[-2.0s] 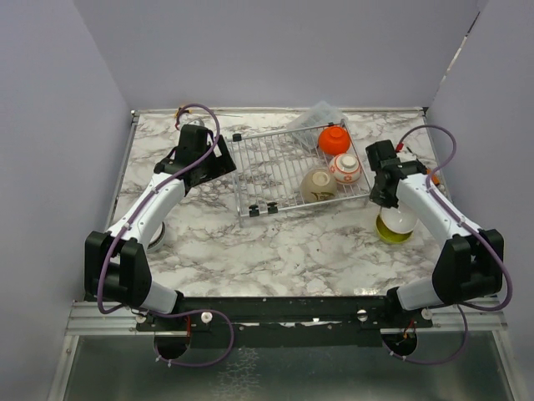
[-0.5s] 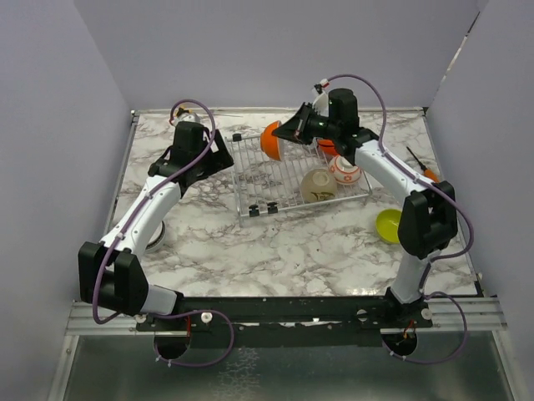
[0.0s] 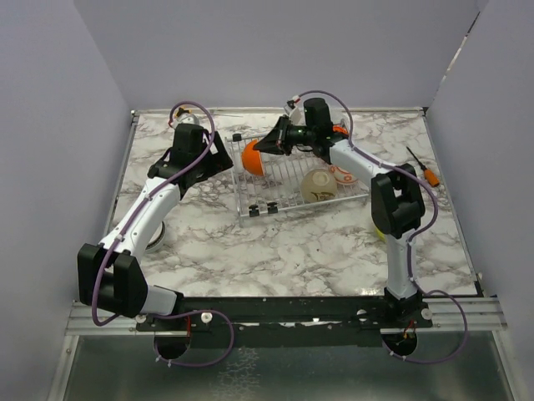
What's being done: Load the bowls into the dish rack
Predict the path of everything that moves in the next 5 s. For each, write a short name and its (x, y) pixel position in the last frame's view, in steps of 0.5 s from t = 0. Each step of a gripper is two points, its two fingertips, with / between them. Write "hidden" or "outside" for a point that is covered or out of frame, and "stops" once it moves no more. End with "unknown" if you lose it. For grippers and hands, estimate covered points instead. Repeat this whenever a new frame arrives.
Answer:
orange bowl with white interior: (253, 158) (252, 162) (256, 164) (264, 163) (272, 163) (281, 164) (282, 163) (287, 163) (298, 161) (310, 158) (314, 158)
robot's left gripper: (205, 171)/(230, 160) (205, 172)/(230, 161) (205, 172)/(230, 161) (205, 172)/(230, 161) (205, 172)/(230, 161) (201, 173)/(227, 162) (201, 173)/(226, 162) (201, 174)/(227, 163) (205, 176)/(230, 165) (212, 173)/(236, 162) (216, 173)/(240, 163)
robot's right gripper: (255, 149)/(255, 149) (252, 154)/(252, 154) (258, 153)/(258, 154) (275, 149)/(277, 152) (280, 146)/(286, 151) (289, 136)/(302, 140) (262, 154)/(287, 147) (277, 155)/(297, 150) (291, 153)/(310, 150) (299, 157)/(318, 152) (304, 172)/(324, 165)

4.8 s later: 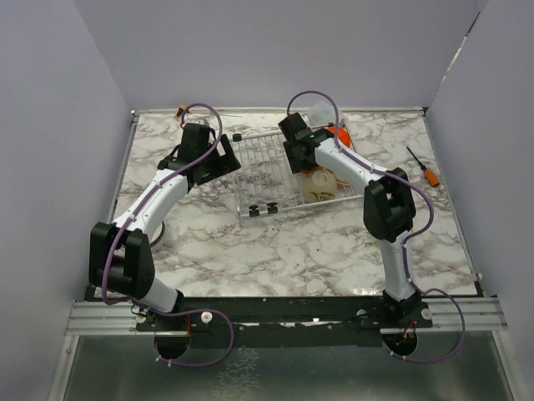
lime green bowl: (394, 226) hidden (394, 226) hidden hidden (394, 226) (394, 226) (394, 226) (395, 230) (391, 205) (348, 190)
robot's left gripper: (216, 175)/(239, 165) (211, 174)/(235, 164) (209, 179)/(233, 170) (209, 182)/(234, 173) (209, 184)/(234, 176) (209, 183)/(233, 176) (207, 186)/(232, 179) stops
robot's right gripper: (303, 168)/(321, 162) (295, 152)/(320, 146) (295, 147)/(314, 142) (303, 154)/(320, 149) (298, 146)/(320, 142) (353, 161)/(380, 164) (379, 211)/(395, 219) (371, 224)/(381, 228) (379, 222)/(379, 222) (384, 194)/(384, 194) (316, 171)/(316, 171)

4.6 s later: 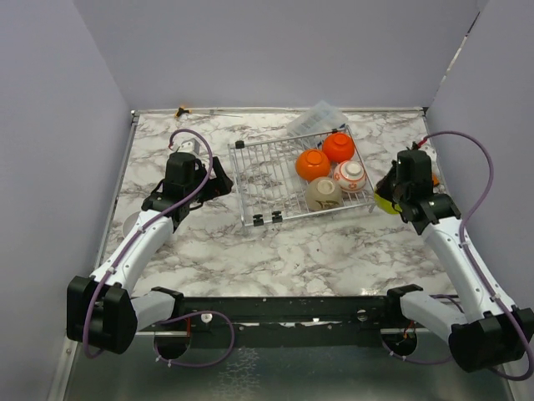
lime green bowl: (390, 199) (337, 187) (284, 176) (247, 168) (253, 170) (258, 172) (263, 174) (269, 175) (279, 178) stops
robot's right gripper: (381, 184)/(381, 184) (300, 174)/(300, 174) (259, 166)/(259, 166) (242, 164)/(242, 164) (250, 167)/(250, 167) (261, 162)/(263, 165) (270, 163)/(273, 166) (279, 165)/(284, 167) (284, 160)/(291, 162) (267, 181)/(290, 180) (269, 183)/(289, 183)

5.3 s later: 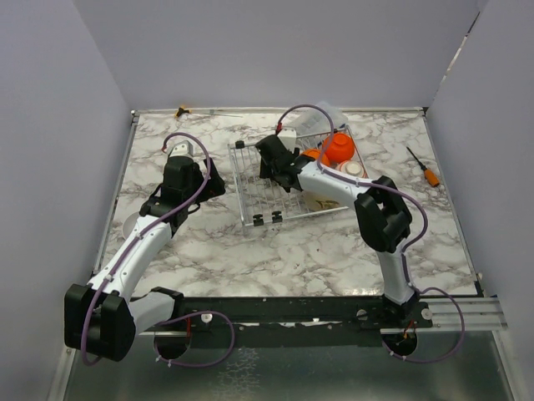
white bowl: (146, 232) (146, 232) (146, 232) (146, 232) (146, 232) hidden hidden hidden (204, 178) (258, 174) (287, 176)
robot's left gripper: (197, 189)/(223, 181) (196, 189)/(222, 181) (190, 188)/(217, 179) (165, 200)/(189, 187) (153, 212)/(169, 199) (153, 221)/(161, 214) (156, 213)/(156, 213) (153, 193)/(153, 193) (201, 168)/(201, 168) (263, 158)/(263, 158) (295, 165)/(295, 165)
robot's right gripper: (268, 169)/(286, 171) (274, 162)/(288, 164) (269, 159)/(288, 161) (279, 173)/(298, 175) (284, 193)/(301, 194) (285, 192)/(302, 194) (288, 190)/(305, 192) (289, 190)/(306, 193) (287, 186)/(305, 189) (300, 181)/(320, 186) (315, 185)/(335, 192)

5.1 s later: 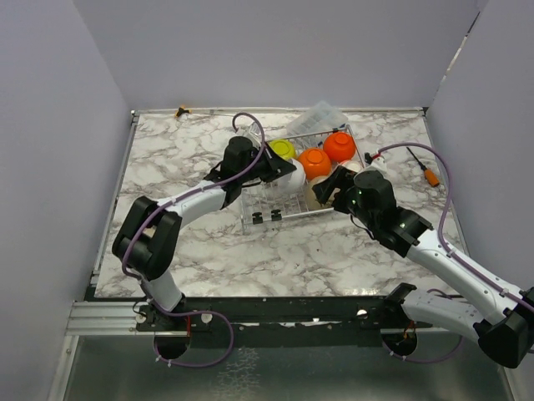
white bowl: (291, 176) (290, 181) (290, 186) (283, 188) (275, 189) (261, 190) (261, 190) (262, 190) (266, 189) hidden hidden
robot's left gripper: (296, 167)/(296, 167) (295, 172)/(295, 172) (290, 175)/(290, 175) (274, 179)/(274, 178) (261, 184)/(266, 174) (241, 183)/(256, 170) (197, 174)/(224, 160) (170, 187)/(197, 170) (173, 190)/(201, 175) (176, 192)/(203, 177) (176, 194)/(203, 179)
robot's right gripper: (315, 186)/(335, 193) (315, 188)/(335, 196) (315, 190)/(335, 197) (315, 190)/(335, 198) (314, 191)/(334, 198) (306, 196)/(327, 201) (266, 186)/(290, 183) (250, 189)/(274, 182) (265, 187)/(285, 181) (277, 191)/(297, 186) (274, 183)/(298, 177)

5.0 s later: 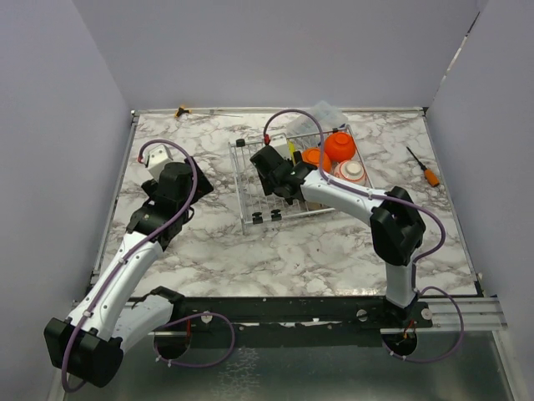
dark patterned bowl with tan interior: hidden (147, 233) (147, 233) (147, 233) (154, 229) (174, 218) (184, 212) (184, 212) (180, 212) (195, 180) (233, 167)
robot's left gripper: (176, 193)/(204, 178) (167, 214)/(193, 197) (157, 224)/(175, 208) (160, 227)/(164, 223) (167, 217)/(167, 217) (192, 206)/(192, 206) (186, 187)/(186, 187) (184, 206)/(199, 200) (196, 204)/(196, 204) (211, 170)/(211, 170) (243, 150)/(243, 150)
robot's right gripper: (274, 184)/(298, 177) (277, 178)/(300, 173) (277, 173)/(302, 169) (275, 176)/(300, 172) (278, 177)/(303, 174) (278, 180)/(302, 177) (278, 180)/(301, 178) (275, 181)/(298, 180) (275, 182)/(298, 180) (264, 192)/(287, 188) (250, 185)/(268, 180)

